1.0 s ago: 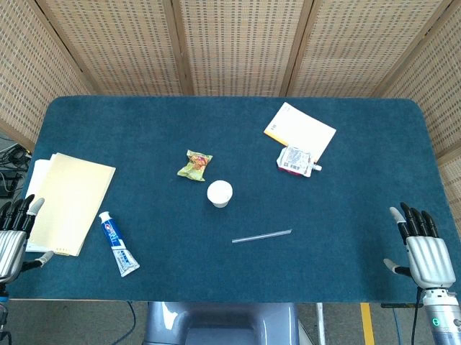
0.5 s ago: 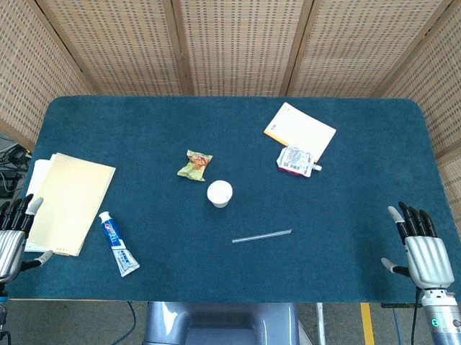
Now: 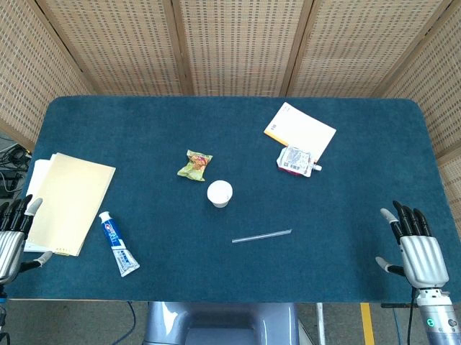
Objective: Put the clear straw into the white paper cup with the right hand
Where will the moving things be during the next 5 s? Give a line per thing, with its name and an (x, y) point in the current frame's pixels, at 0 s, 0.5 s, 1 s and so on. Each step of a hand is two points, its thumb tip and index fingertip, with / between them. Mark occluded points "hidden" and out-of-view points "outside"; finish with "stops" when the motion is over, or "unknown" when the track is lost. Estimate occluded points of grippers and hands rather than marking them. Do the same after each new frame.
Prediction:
clear straw: (261, 236) (261, 236) (261, 236) (261, 236) (261, 236) (261, 236) (262, 238) (263, 239) (261, 211) (246, 190) (218, 173)
left robot hand: (51, 252)/(41, 199) (53, 252)/(43, 198) (54, 252)/(44, 198) (55, 252)/(47, 198) (56, 252)/(48, 198) (58, 252)/(49, 198) (55, 252)/(47, 198) (55, 252)/(47, 198) (56, 251)/(47, 198) stops
right robot hand: (376, 258)/(381, 210) (319, 252)/(316, 231) (282, 248)/(279, 231) (272, 243)/(269, 231) (267, 242)/(264, 232) (267, 240)/(265, 231) (267, 241)/(266, 234) (267, 241)/(267, 235) (265, 215)/(266, 208) (249, 195)/(250, 189) (222, 182)/(224, 175)

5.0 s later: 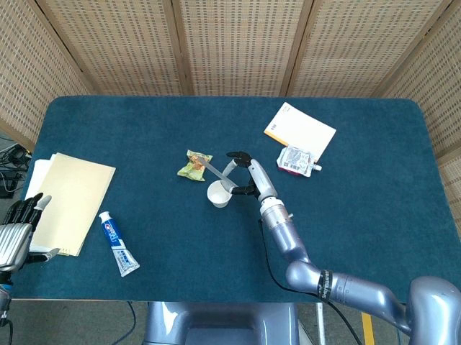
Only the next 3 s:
clear straw: (218, 173) (213, 166) (211, 164) (208, 169) (207, 172) (210, 198) (208, 196)
right robot hand: (222, 182)/(224, 175) (215, 176)/(217, 170) (211, 174)/(213, 169) (209, 179)/(211, 174) (207, 182)/(210, 178) (203, 186)/(207, 172) (224, 180)/(229, 160)

